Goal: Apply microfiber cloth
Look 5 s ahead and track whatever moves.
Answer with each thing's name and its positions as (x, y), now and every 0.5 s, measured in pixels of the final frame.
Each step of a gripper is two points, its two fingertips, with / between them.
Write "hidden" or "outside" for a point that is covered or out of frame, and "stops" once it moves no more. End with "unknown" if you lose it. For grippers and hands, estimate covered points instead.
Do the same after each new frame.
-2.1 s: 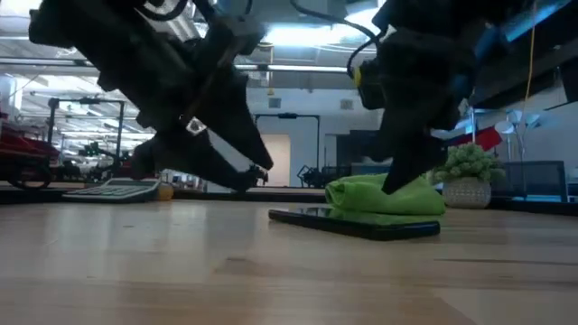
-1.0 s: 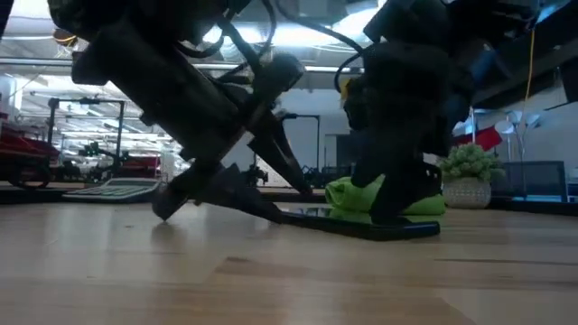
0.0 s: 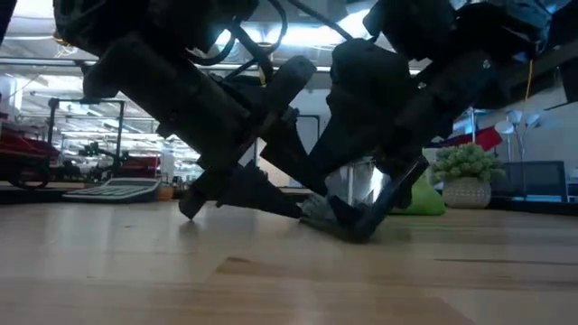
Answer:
black smartphone: (363, 195) (384, 199) (366, 112) (352, 43) hidden hidden hidden hidden hidden hidden hidden
left gripper: (302, 215)/(326, 193) (305, 217)/(327, 196) (258, 104)/(271, 87) (219, 14)/(226, 0) outside outside outside outside outside outside outside
right gripper: (341, 219)/(304, 179) (348, 215)/(331, 204) (348, 118)/(333, 105) (348, 41)/(334, 25) outside outside outside outside outside outside outside

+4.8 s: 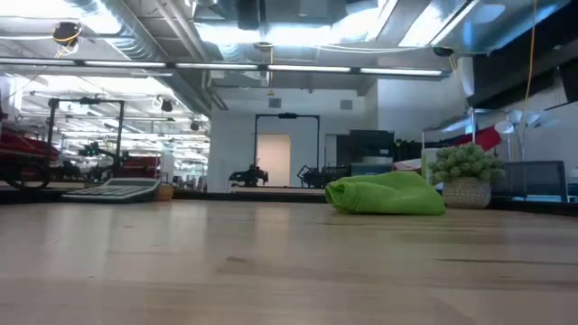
black smartphone: hidden hidden (312, 1) (372, 18) (403, 23) (410, 27) (408, 34) (406, 34) (333, 49) (295, 29) (294, 16)
orange Lysol spray bottle: hidden hidden hidden hidden hidden hidden hidden (573, 131) (521, 116) (510, 116) (510, 116)
left gripper: outside outside outside (345, 13)/(341, 2) (387, 16)/(382, 4) (397, 19)/(393, 7) (395, 24)/(391, 12) (394, 23)/(389, 12) (325, 44)/(325, 31) (287, 25)/(288, 14) (286, 12)/(287, 1)

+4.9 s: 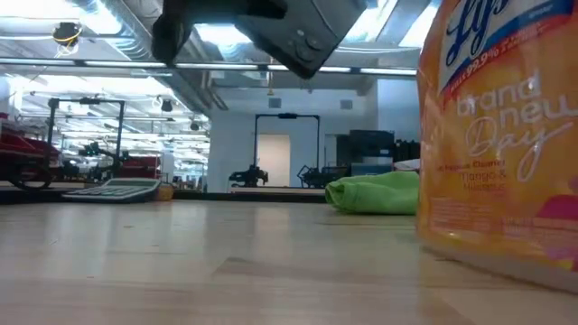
black smartphone: (294, 15) (295, 17) (295, 14) (297, 17) (297, 17) (299, 19) (301, 21) (318, 13) (337, 3) (343, 1) (345, 1)
orange Lysol spray bottle: (510, 116) (510, 116) (510, 116) (510, 116) (510, 116) (508, 116) (505, 116) (502, 116) (498, 116) stops

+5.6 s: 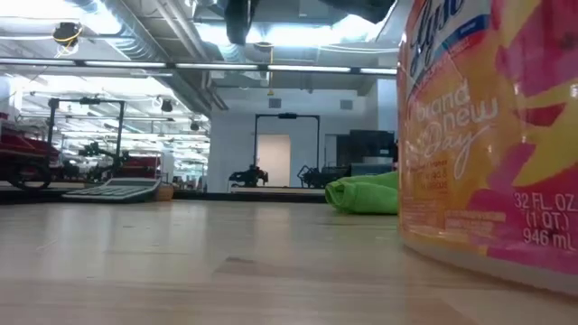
black smartphone: (348, 1) (331, 6) (308, 19) (266, 25) (262, 24) (259, 22) (247, 25) (203, 49) (157, 82) (110, 101) (96, 106)
green microfiber cloth: (386, 194) (386, 194) (386, 194) (386, 194) (386, 194) (386, 193) (392, 177) (391, 98) (357, 2) hidden hidden
orange Lysol spray bottle: (495, 117) (499, 114) (498, 110) (491, 111) (460, 113) (428, 115) (415, 116) (415, 116) (411, 115) (375, 112) (353, 112)
left gripper: outside (316, 3)/(314, 1) (297, 17)/(297, 5) (250, 25)/(252, 12) (247, 23)/(249, 11) (243, 21)/(245, 10) (235, 25)/(236, 13) (202, 47)/(204, 35) (152, 75)/(155, 63) (104, 89)/(107, 77) (89, 91)/(93, 79)
right gripper: outside outside outside outside outside (411, 192)/(384, 185) (405, 174)/(391, 169) (408, 113)/(396, 107) outside outside outside

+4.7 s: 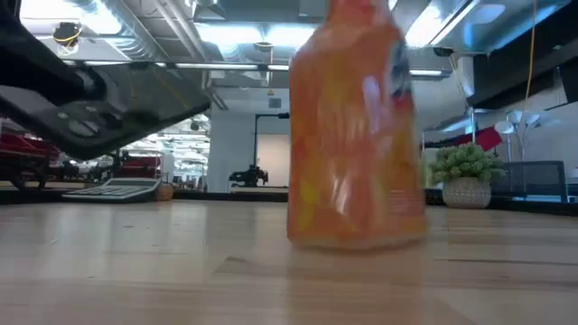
black smartphone: (95, 104) (97, 107) (98, 108) (98, 108) (116, 108) (131, 108) (134, 105) (139, 100) (149, 90) (154, 79) (158, 68)
green microfiber cloth: hidden hidden hidden (226, 32) (183, 50) (151, 66) (158, 70) (185, 64) (242, 43) (241, 34) (240, 25)
orange Lysol spray bottle: (357, 110) (351, 114) (334, 118) (313, 122) (330, 126) (343, 129) stops
left gripper: (87, 90)/(90, 79) (91, 92)/(94, 80) (92, 92)/(96, 80) (92, 92)/(96, 80) (107, 91)/(111, 79) (120, 90)/(124, 78) (124, 88)/(128, 76) (131, 83)/(134, 72) (142, 75)/(144, 63) (146, 65)/(148, 53) (150, 55)/(152, 44)
right gripper: outside outside outside (264, 14)/(256, 2) (238, 36)/(231, 23) (215, 57)/(209, 42) (203, 70)/(197, 54) (215, 66)/(209, 51) (262, 38)/(256, 26) (265, 32)/(260, 20) (268, 27)/(264, 14)

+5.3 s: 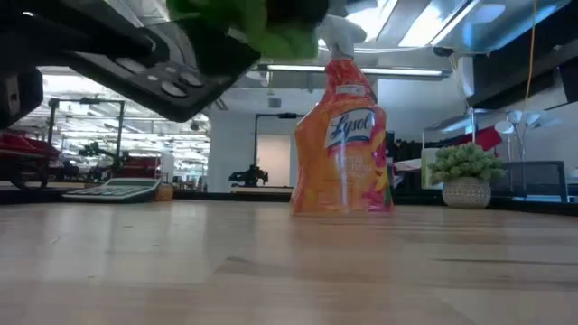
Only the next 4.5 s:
black smartphone: (161, 61) (157, 52) (152, 43) (149, 36) hidden (140, 1) (140, 5) (140, 9) (140, 11) hidden
green microfiber cloth: (239, 20) hidden hidden hidden (506, 199) (519, 206) stops
left gripper: (153, 50)/(154, 38) (146, 39)/(148, 28) (138, 29)/(141, 17) (133, 21)/(135, 9) outside outside outside outside outside outside
right gripper: (270, 23)/(266, 10) outside outside outside (531, 161)/(526, 131) (555, 117)/(533, 92) outside outside outside outside

